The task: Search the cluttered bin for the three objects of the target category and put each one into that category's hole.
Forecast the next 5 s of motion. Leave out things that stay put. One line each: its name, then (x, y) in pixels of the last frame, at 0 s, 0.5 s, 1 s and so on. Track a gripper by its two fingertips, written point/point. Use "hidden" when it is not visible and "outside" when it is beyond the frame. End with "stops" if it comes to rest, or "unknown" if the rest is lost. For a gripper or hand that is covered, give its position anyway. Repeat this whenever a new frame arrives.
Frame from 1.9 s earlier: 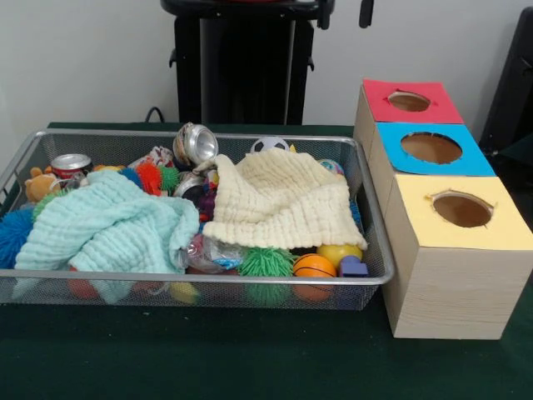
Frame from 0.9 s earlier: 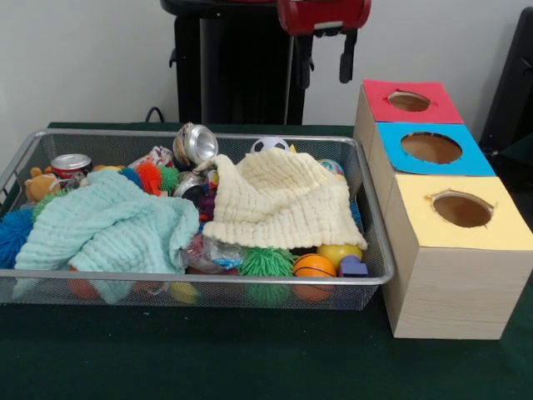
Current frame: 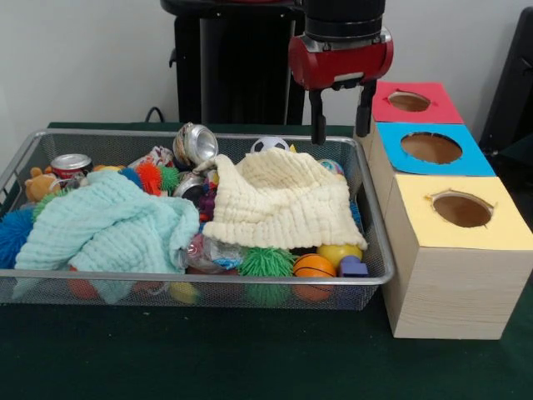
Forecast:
gripper: (354, 137)/(323, 143) (337, 138)/(306, 144) (306, 139)/(275, 143) (285, 127)/(255, 131) (275, 125)/(246, 130) (242, 139)/(212, 144) (238, 158)/(211, 164) (245, 162)/(219, 169) (251, 168)/(226, 176) (252, 176)/(228, 184) (258, 187)/(235, 195)

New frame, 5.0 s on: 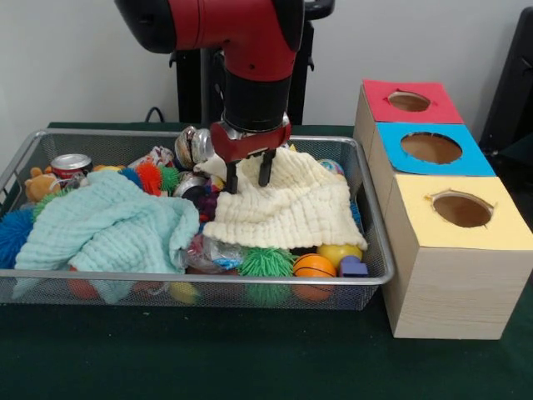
cream cloth: (282, 202) (283, 202) (283, 202) (285, 203) (282, 204) (267, 205) (229, 195) (190, 186) (170, 185) stops
gripper: (258, 187)/(235, 195) (256, 198)/(233, 206) (254, 198)/(231, 206) (243, 203)/(243, 203) (243, 202)/(243, 202) (224, 183)/(224, 183) (166, 150)/(166, 150) (132, 130)/(132, 130) (114, 127)/(114, 127) (119, 128)/(119, 128) (120, 132)/(120, 132)

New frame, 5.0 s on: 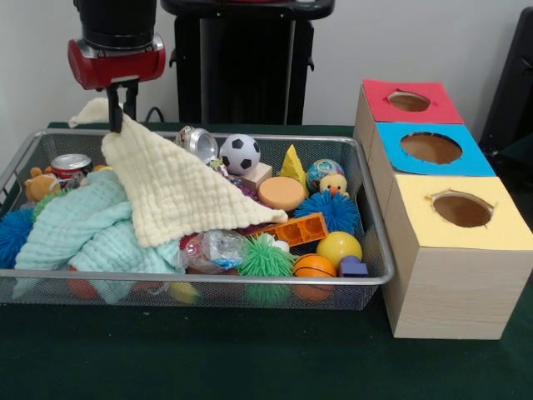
gripper: (120, 132)/(120, 132) (119, 132)/(119, 132) (116, 127)/(116, 127) (115, 137)/(115, 137) (127, 139)/(105, 151) (129, 136)/(107, 149) (146, 123)/(121, 136) (178, 124)/(151, 138) (219, 154)/(191, 166) (259, 169)/(234, 182) (265, 178)/(241, 192)

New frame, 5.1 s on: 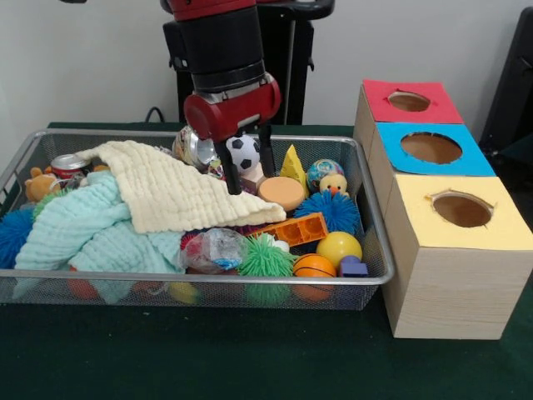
gripper: (265, 178)/(242, 192) (255, 186)/(232, 199) (245, 200)/(221, 211) (228, 221)/(206, 231) (224, 233)/(202, 243) (222, 244)/(200, 254) (222, 252)/(201, 262) (220, 254)/(202, 264) (215, 255)/(206, 260) (214, 254)/(205, 259) (183, 231)/(183, 231)

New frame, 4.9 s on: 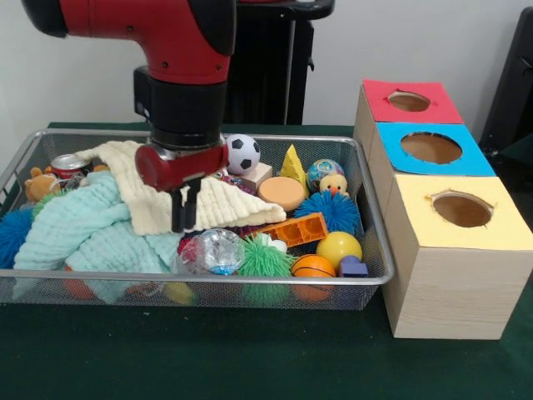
gripper: (181, 230)/(181, 230) (131, 184)/(131, 184) (150, 187)/(150, 187) (188, 200)/(188, 200) (196, 211)/(196, 211) (211, 222)/(211, 222) (259, 221)/(238, 234) (259, 215)/(240, 227) (242, 212)/(224, 223) (227, 220)/(209, 231) (230, 226)/(213, 237)

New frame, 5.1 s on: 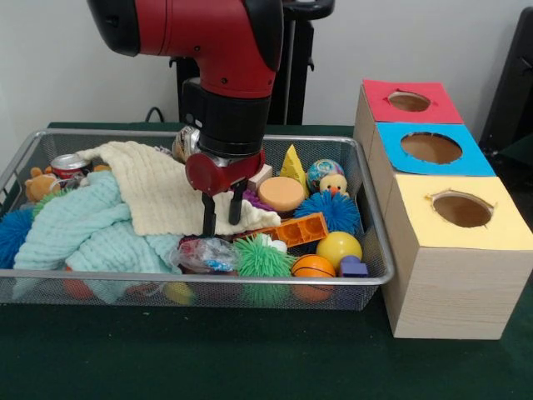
crushed clear plastic bottle: (206, 256) (206, 256) (212, 255) (212, 255) (212, 255) (212, 255) (211, 255) (206, 252) (207, 251) (209, 250) (217, 266)
gripper: (230, 226)/(213, 237) (223, 224)/(206, 235) (217, 219)/(199, 228) (212, 215)/(193, 223) (210, 216)/(191, 225) (211, 220)/(191, 229) (212, 232)/(191, 242) (209, 234)/(188, 243) (210, 234)/(189, 244) (216, 239)/(195, 248) (234, 248)/(213, 257)

